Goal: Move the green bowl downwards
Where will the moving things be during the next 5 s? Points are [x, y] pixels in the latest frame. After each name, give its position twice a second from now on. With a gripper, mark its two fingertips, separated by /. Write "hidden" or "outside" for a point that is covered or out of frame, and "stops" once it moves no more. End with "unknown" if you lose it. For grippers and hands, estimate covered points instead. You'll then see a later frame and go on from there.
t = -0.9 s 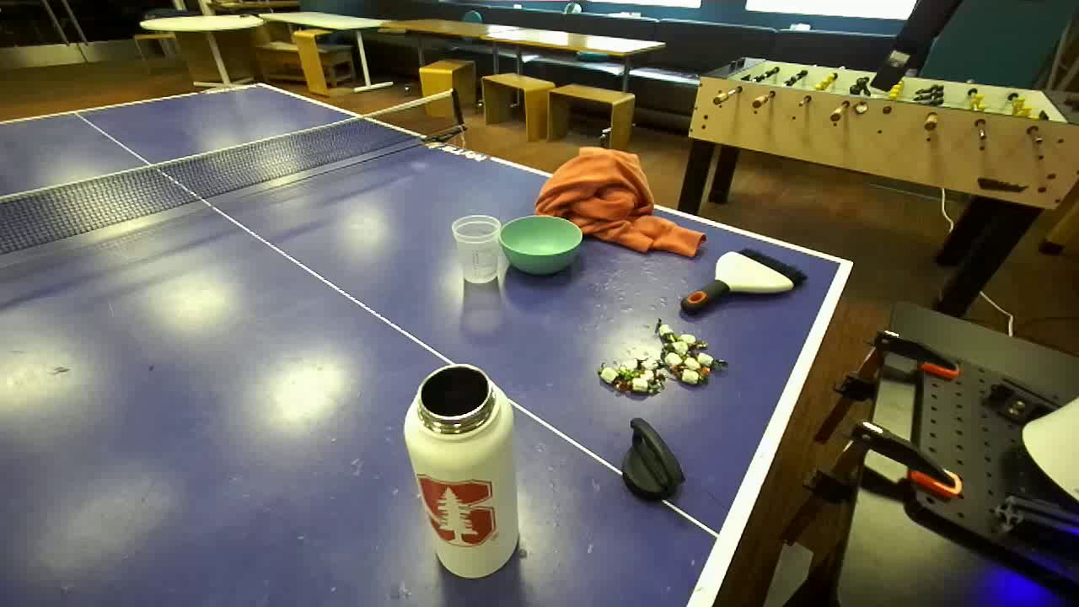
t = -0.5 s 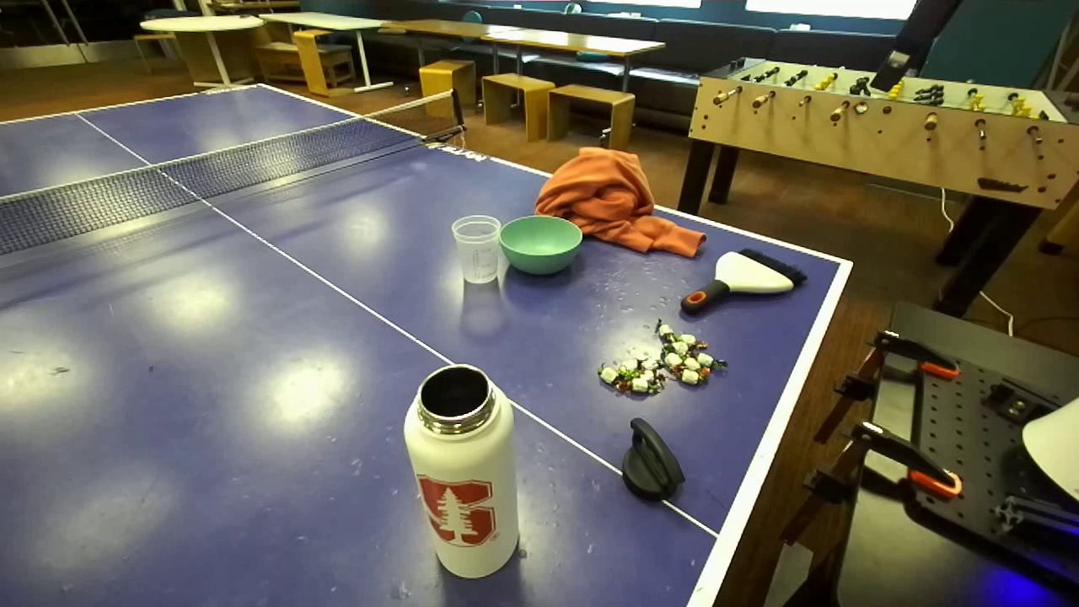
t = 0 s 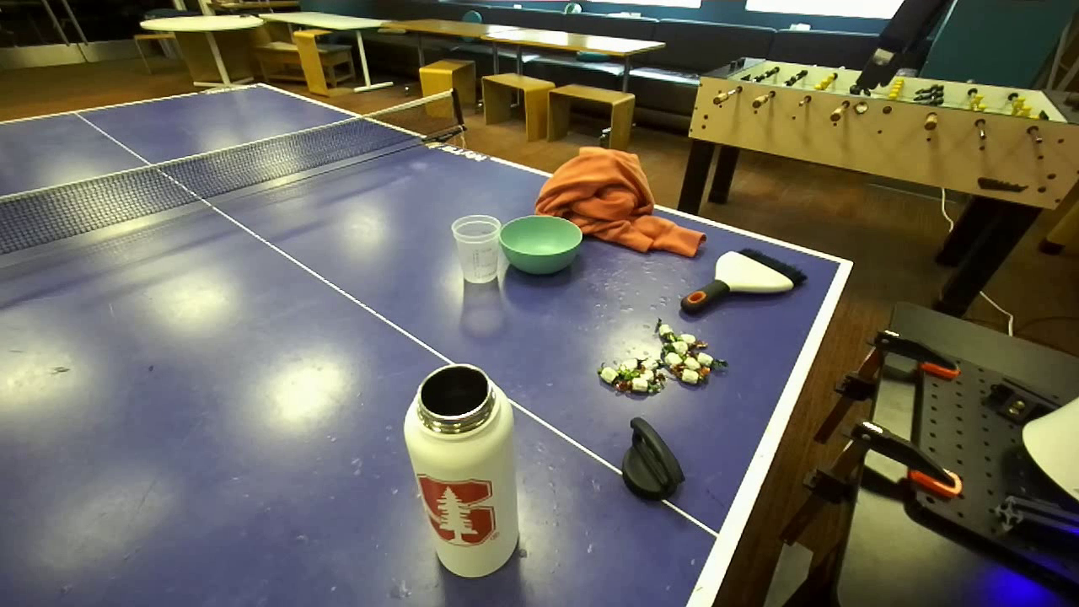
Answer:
gripper: [876, 80]/[863, 85] [795, 95]/[759, 95] [700, 126]/[659, 123] [675, 141]/[634, 140] [654, 153]/[611, 152] [621, 186]/[578, 186] [606, 215]/[565, 216] [603, 233]/[562, 236] [589, 243]/[569, 244] [578, 240]/[576, 240] [591, 222]/[590, 222]

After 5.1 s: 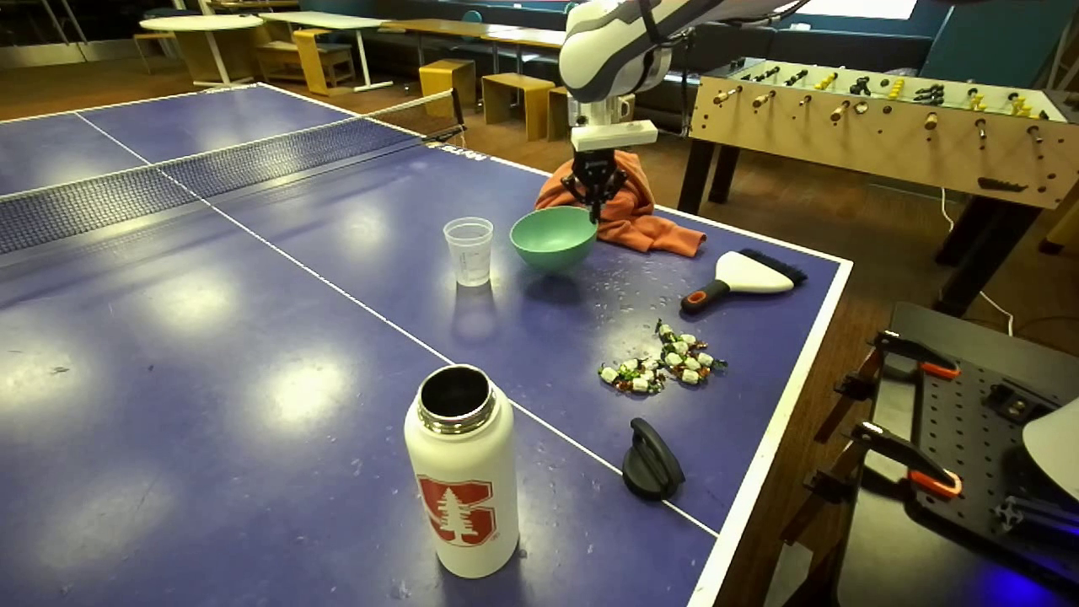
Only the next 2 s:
green bowl: [553, 238] [585, 257] [618, 267] [639, 271] [642, 271]
gripper: [596, 221]/[594, 221] [626, 240]/[624, 241] [659, 256]/[657, 257] [691, 244]/[675, 246] [675, 195]/[641, 193]

